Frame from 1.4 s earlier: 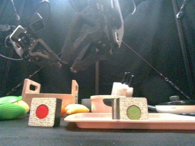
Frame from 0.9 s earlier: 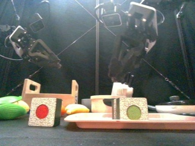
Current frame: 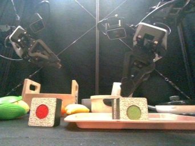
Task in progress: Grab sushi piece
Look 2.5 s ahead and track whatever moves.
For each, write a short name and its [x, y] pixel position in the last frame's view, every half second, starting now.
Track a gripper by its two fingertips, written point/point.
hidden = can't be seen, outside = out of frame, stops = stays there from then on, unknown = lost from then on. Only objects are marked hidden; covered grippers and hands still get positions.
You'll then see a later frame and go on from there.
right gripper: [122, 96]/[125, 99] [122, 96]/[125, 100] [122, 97]/[125, 100] [120, 93]/[124, 96] [121, 97]/[125, 100] [121, 100]/[126, 105]

